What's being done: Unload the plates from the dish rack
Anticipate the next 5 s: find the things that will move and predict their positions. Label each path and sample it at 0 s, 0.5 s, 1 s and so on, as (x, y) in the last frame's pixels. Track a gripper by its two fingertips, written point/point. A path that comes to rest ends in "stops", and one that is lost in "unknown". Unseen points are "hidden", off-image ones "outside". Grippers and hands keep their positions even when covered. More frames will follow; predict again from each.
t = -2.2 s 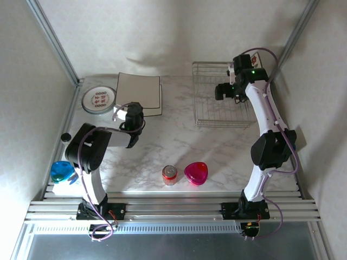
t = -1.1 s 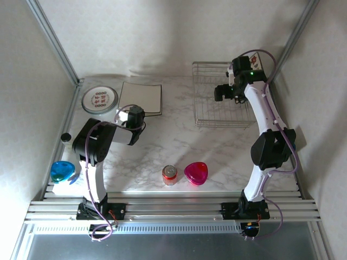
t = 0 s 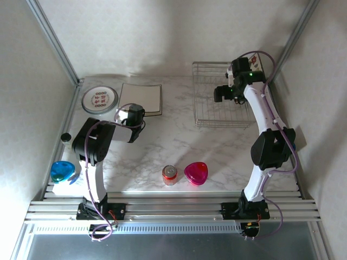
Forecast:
robot's left gripper: (137, 109)/(137, 108) (137, 112)/(138, 109) (139, 113)/(140, 108) (139, 118)/(141, 113) (138, 118)/(140, 113) (140, 117)/(142, 111) (138, 119)/(145, 106) (123, 95)/(140, 87) (112, 86)/(131, 84) (114, 90)/(133, 89) (114, 90)/(133, 89)
robot's right gripper: (219, 99)/(239, 98) (218, 99)/(238, 99) (218, 99)/(237, 98) (218, 98)/(237, 98) (218, 98)/(237, 98) (217, 98)/(237, 97) (217, 98)/(237, 97) (229, 91)/(249, 91) (253, 75)/(274, 78) (252, 75)/(270, 78) (254, 76)/(264, 78)

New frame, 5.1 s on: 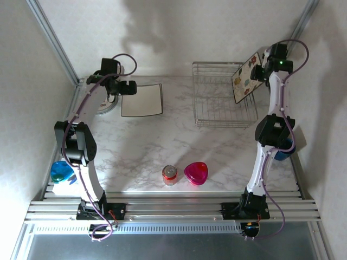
square plate with flower pattern: (248, 78) (247, 77) (247, 76) (248, 76) (252, 73) (244, 70) (232, 68) (207, 75) (192, 82) (185, 86) (177, 86)
robot's left gripper: (114, 90)/(133, 89) (114, 90)/(133, 89) (115, 91)/(133, 90) (115, 94)/(133, 93) (114, 93)/(132, 92) (114, 94)/(132, 93) (114, 94)/(132, 93) (115, 95)/(134, 94) (123, 94)/(140, 92) (151, 90)/(159, 85) (157, 91)/(162, 87)
robot's right gripper: (254, 76)/(264, 78) (256, 78)/(261, 79) (256, 77)/(258, 77) (256, 76)/(257, 77) (261, 72)/(263, 72) (259, 68)/(261, 68) (247, 71)/(249, 72) (223, 85)/(224, 86) (210, 91)/(210, 92) (203, 94)/(203, 95) (196, 93)/(196, 94)

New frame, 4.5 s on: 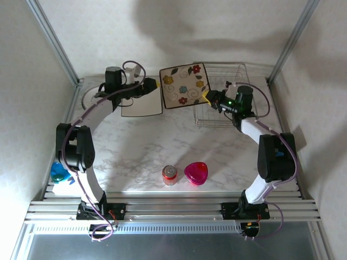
square plate with flower pattern: (185, 86) (177, 86) (173, 87) (174, 88) (173, 90) (163, 91) (141, 84) (135, 88) (133, 94) (136, 94) (138, 97)
robot's left gripper: (151, 90)/(159, 85) (157, 91)/(162, 87) (159, 91)/(161, 89) (160, 90)/(160, 89) (159, 92)/(159, 91) (151, 92)/(151, 91) (132, 90)/(132, 90) (123, 102)/(123, 101) (130, 105)/(130, 104) (134, 105)/(134, 104) (136, 106)/(136, 105)
robot's right gripper: (203, 94)/(203, 95) (196, 93)/(196, 94) (193, 93)/(193, 94) (191, 91)/(193, 96) (194, 79)/(205, 85) (221, 85)/(241, 84) (229, 101)/(249, 99) (228, 102)/(247, 100) stops

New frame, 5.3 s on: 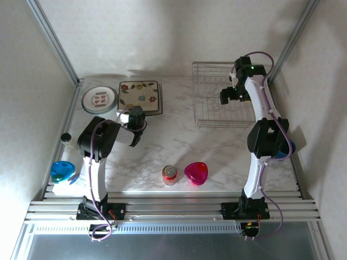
robot's left gripper: (137, 107)/(137, 106) (137, 108)/(137, 107) (138, 107)/(138, 107) (138, 107)/(138, 105) (138, 107)/(138, 101) (140, 108)/(140, 98) (140, 108)/(140, 93) (138, 108)/(138, 92) (138, 109)/(140, 93) (139, 111)/(142, 95) (141, 113)/(145, 96)
robot's right gripper: (226, 103)/(245, 101) (226, 103)/(245, 101) (226, 103)/(245, 101) (226, 103)/(245, 101) (225, 102)/(244, 100) (225, 102)/(244, 100) (224, 102)/(243, 100) (223, 102)/(241, 100) (221, 101)/(239, 99) (219, 101)/(238, 99) (218, 101)/(236, 99)

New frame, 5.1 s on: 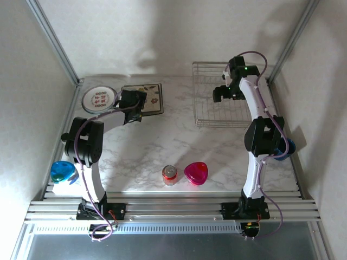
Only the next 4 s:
robot's left gripper: (141, 113)/(145, 96) (141, 114)/(144, 98) (140, 115)/(144, 98) (136, 106)/(150, 94) (115, 91)/(135, 89) (105, 108)/(126, 106) (87, 133)/(107, 126) (86, 134)/(105, 127) (87, 130)/(105, 123)
robot's right gripper: (218, 101)/(236, 99) (218, 99)/(236, 98) (218, 99)/(236, 98) (219, 100)/(237, 99) (223, 105)/(242, 103) (230, 121)/(252, 119) (227, 140)/(247, 139) (223, 134)/(242, 134) (227, 126)/(245, 127)

